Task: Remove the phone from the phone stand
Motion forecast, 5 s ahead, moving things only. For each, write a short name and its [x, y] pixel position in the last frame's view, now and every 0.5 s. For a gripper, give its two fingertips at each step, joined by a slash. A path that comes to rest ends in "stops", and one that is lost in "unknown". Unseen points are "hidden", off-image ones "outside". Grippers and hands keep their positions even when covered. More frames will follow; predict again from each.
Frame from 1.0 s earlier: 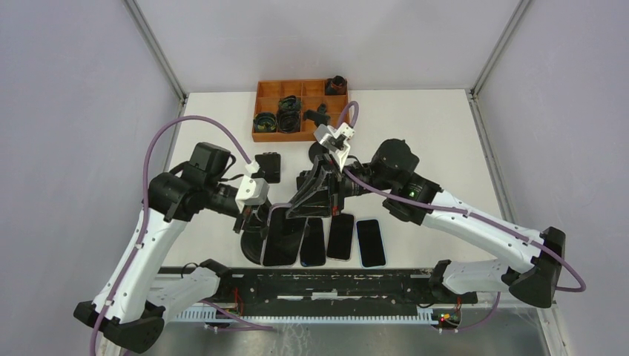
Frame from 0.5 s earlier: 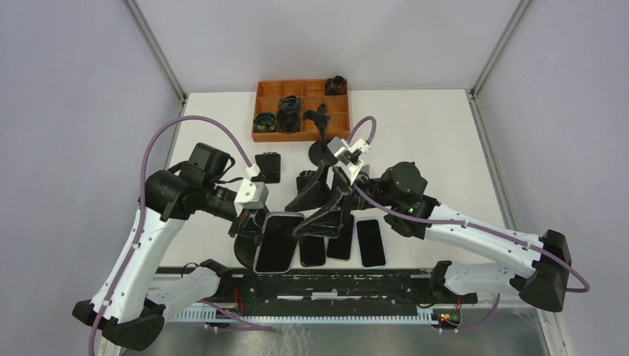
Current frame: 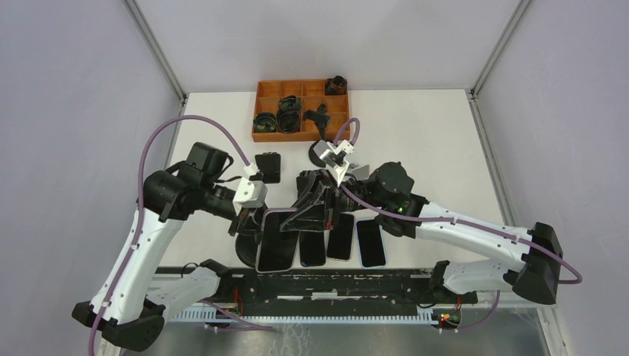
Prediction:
black phone with pale case: [278, 240] [280, 236] [283, 232] [294, 204] [341, 130] [372, 177] [392, 221] [396, 227] [399, 233] stops
robot's right gripper: [279, 223]/[278, 220] [277, 219]/[276, 216] [280, 210]/[279, 207] [286, 195]/[285, 192] [361, 103]/[361, 99] [376, 178]/[379, 177] [389, 219]/[392, 219] [393, 217]/[402, 217] [394, 195]/[415, 195] [321, 212]/[327, 187] [272, 255]/[271, 231]

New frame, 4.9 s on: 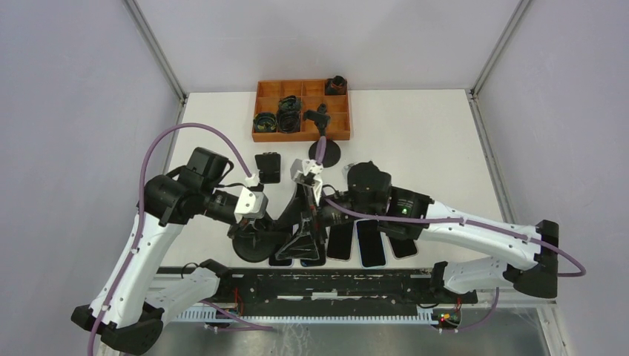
black round-base phone stand: [259, 242] [259, 241] [311, 199] [376, 163] [397, 166] stops
robot's left gripper: [278, 230]/[277, 235] [277, 231]/[276, 235] [281, 201]/[278, 237] [272, 170]/[285, 199] [264, 160]/[282, 184] [259, 158]/[280, 180] [229, 153]/[253, 166] [229, 175]/[251, 184] [234, 175]/[256, 181] [234, 165]/[257, 171] [230, 169]/[253, 173]
robot's right gripper: [276, 254]/[275, 226] [272, 243]/[273, 238] [311, 195]/[313, 189] [374, 148]/[379, 145] [396, 150]/[401, 149] [392, 149]/[397, 148] [394, 147]/[421, 141] [434, 171]/[465, 176] [444, 183]/[473, 194] [445, 171]/[474, 182] [433, 167]/[463, 173]

